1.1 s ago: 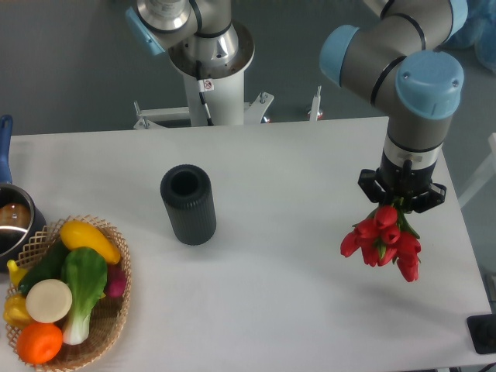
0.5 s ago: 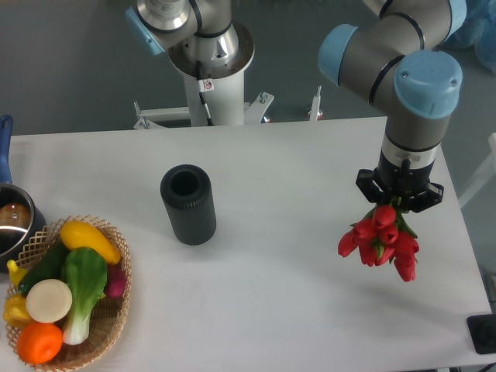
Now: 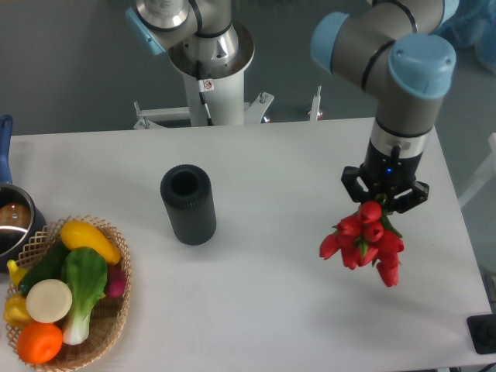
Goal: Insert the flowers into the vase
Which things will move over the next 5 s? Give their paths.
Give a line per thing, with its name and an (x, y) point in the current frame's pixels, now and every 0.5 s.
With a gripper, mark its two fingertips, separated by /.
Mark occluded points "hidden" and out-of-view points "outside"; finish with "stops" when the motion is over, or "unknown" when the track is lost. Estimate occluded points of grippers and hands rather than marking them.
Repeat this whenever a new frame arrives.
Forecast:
red tulip bouquet: (365, 239) (328, 225) (295, 187) (265, 138) (224, 106) (188, 97) (181, 105) (181, 111) (178, 123) (177, 138) (183, 158)
gripper: (377, 214)/(377, 214) (337, 219)/(337, 219) (308, 205)/(308, 205) (267, 162)/(267, 162) (225, 124)/(225, 124) (182, 120)/(182, 120) (178, 129)/(178, 129) (180, 133)/(180, 133) (178, 142)/(178, 142) (177, 155)/(177, 155) (188, 175)/(183, 170)

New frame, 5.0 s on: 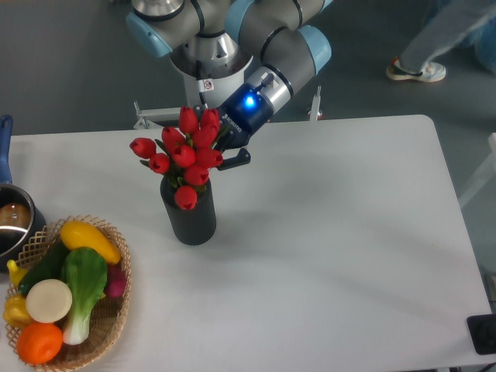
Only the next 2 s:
red tulip bouquet: (183, 158) (177, 171) stops
gripper: (188, 175)/(183, 170) (212, 189)/(177, 155) (215, 185)/(180, 153) (237, 171)/(199, 145) (293, 146)/(253, 131)

